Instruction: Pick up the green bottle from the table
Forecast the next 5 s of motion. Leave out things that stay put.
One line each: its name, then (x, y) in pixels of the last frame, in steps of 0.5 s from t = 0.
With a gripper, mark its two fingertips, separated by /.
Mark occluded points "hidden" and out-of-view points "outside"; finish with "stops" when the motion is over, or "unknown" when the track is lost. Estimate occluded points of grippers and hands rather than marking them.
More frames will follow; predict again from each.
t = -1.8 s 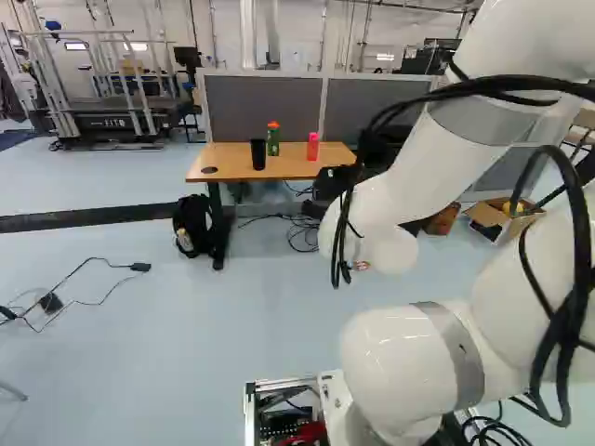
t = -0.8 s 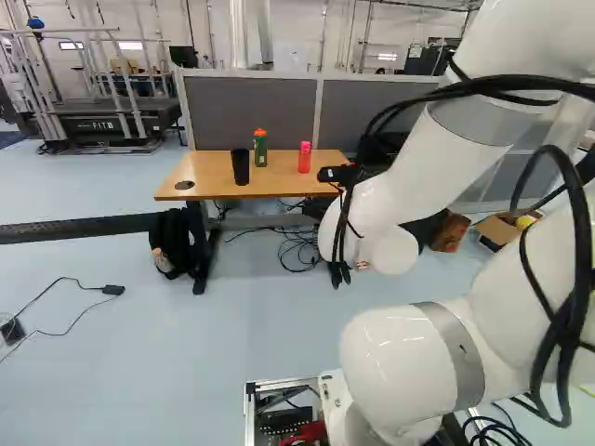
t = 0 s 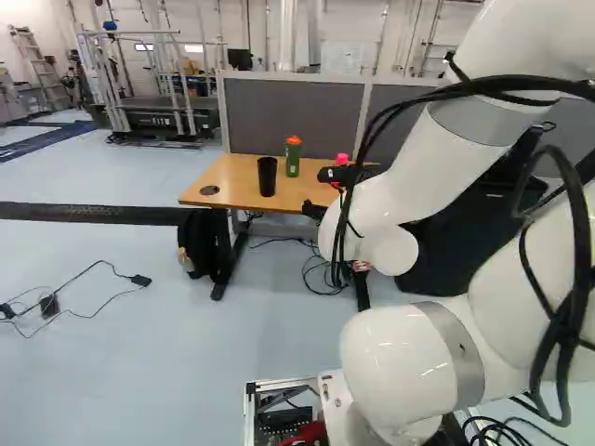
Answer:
green bottle with orange cap: (293, 156) (296, 165) (295, 169) (294, 171) (294, 171) (294, 171) (294, 171) (294, 171) hidden hidden hidden
robot's right gripper: (306, 200)/(346, 199) (306, 200)/(346, 199) (304, 197)/(344, 196) (303, 193)/(342, 192) (298, 186)/(334, 185) (290, 180)/(325, 179) (283, 175)/(316, 173) (281, 169)/(313, 168) (280, 164)/(310, 163) (277, 167)/(306, 166) (277, 170)/(305, 168)

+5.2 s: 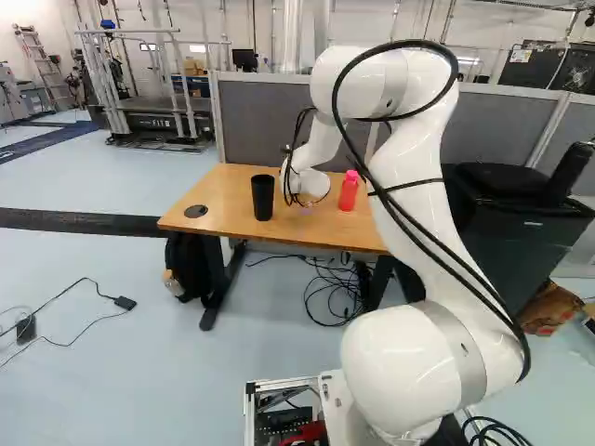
green bottle with orange cap: hidden hidden hidden hidden (298, 156) (301, 160) (305, 167) (309, 175) (316, 184) (325, 198) (332, 209)
robot's right gripper: (279, 169)/(303, 168) (284, 166)/(297, 165) (285, 161)/(298, 160) (286, 157)/(300, 156) (288, 152)/(303, 152) (290, 155)/(305, 155) (291, 161)/(307, 160) (293, 164)/(309, 163) (299, 172)/(316, 171) (309, 187)/(326, 187) (315, 197)/(332, 196)

